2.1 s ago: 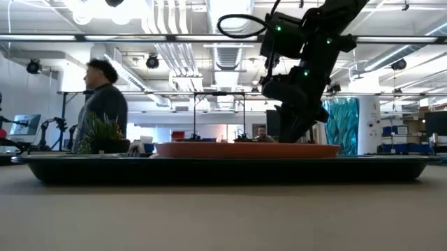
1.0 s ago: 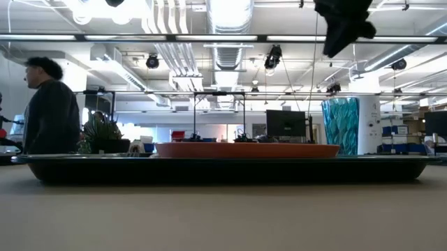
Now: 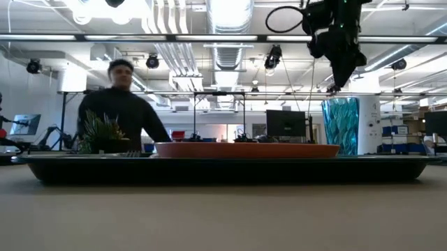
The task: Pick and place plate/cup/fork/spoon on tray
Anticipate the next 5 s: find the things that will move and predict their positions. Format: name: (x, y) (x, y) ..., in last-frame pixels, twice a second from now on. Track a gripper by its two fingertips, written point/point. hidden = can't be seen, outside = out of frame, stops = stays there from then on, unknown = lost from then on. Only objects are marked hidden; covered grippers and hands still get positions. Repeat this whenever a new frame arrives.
robot's right gripper: (334, 95)/(336, 97) (320, 107)/(322, 110) (317, 107)/(319, 109) (327, 96)/(329, 98) (329, 108)/(330, 110) (322, 113)/(324, 115) (320, 92)/(322, 94) (326, 95)/(328, 97) (329, 100)/(333, 102) (323, 111)/(327, 113) (323, 120)/(325, 122)

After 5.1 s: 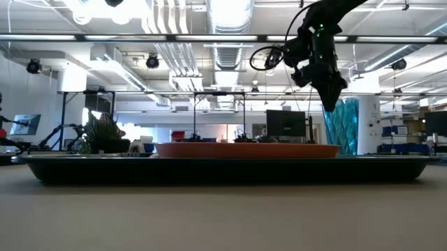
blue faceted cup: (341, 130) (335, 130) (321, 92) (309, 107) (300, 121) (297, 119) (288, 118) (291, 120) (291, 120) (296, 120) (301, 121)
robot's right gripper: (323, 121)/(325, 122) (324, 120)/(324, 120) (317, 78)/(317, 78) (306, 87)/(306, 87) (293, 112)/(293, 112) (289, 103)/(289, 103) (281, 101)/(281, 101) (283, 108)/(283, 108) (284, 108)/(284, 108) (299, 109)/(299, 109) (292, 108)/(292, 108)

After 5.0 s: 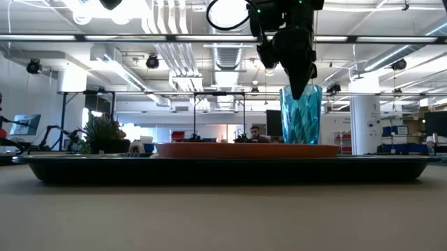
blue faceted cup: (301, 121) (292, 118) (292, 118) (291, 119) (291, 119) (291, 119) (295, 119) (300, 119) (306, 119) (308, 119) (311, 119)
dark green tray: (226, 169) (226, 169) (226, 169) (226, 169) (226, 169) (226, 169) (233, 169) (242, 169) (252, 169) (255, 169) (259, 169)
orange plate: (247, 152) (247, 152) (247, 152) (247, 152) (247, 152) (247, 152) (251, 152) (257, 152) (263, 152) (265, 152) (267, 152)
metal fork: (131, 155) (131, 155) (131, 155) (131, 155) (131, 155) (131, 155) (136, 155) (141, 155) (148, 155) (149, 155) (152, 155)
robot's left gripper: outside outside outside outside (120, 32)/(120, 30) (71, 119)/(71, 119) (93, 162)/(93, 162) (112, 161)/(112, 161) (124, 157)/(124, 157) (124, 154)/(124, 154) (143, 64)/(143, 64)
robot's right gripper: (292, 108)/(292, 108) (286, 100)/(286, 101) (287, 98)/(287, 100) (289, 83)/(290, 86) (265, 19)/(265, 21) outside outside outside outside outside outside

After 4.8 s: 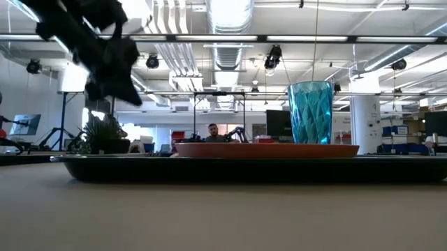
robot's left gripper: (139, 110)/(139, 110) (126, 6)/(126, 6) outside (112, 7)/(112, 7) (128, 38)/(128, 38) (121, 26)/(121, 26) (107, 18)/(107, 18) (91, 29)/(91, 29) (76, 6)/(76, 6) (90, 20)/(90, 20) (77, 14)/(77, 14)
robot's right gripper: outside outside outside outside outside (367, 0)/(367, 0) (377, 11)/(376, 11) (375, 12)/(375, 12) (375, 13)/(375, 13) (375, 13)/(375, 14) (382, 10)/(382, 10)

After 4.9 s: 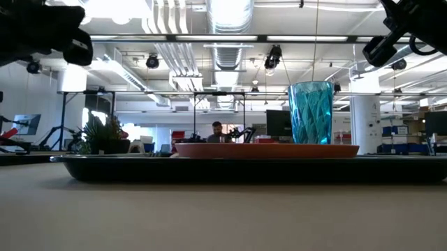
robot's left gripper: (86, 14)/(86, 14) (76, 25)/(76, 25) (77, 24)/(77, 24) (76, 20)/(76, 20) (77, 20)/(77, 20) (78, 21)/(78, 21) stops
robot's right gripper: (375, 13)/(375, 13) (397, 48)/(397, 48) (418, 63)/(418, 63) (379, 8)/(379, 8) (384, 6)/(384, 6) (369, 62)/(369, 62) (371, 84)/(371, 84) (373, 98)/(373, 98) stops

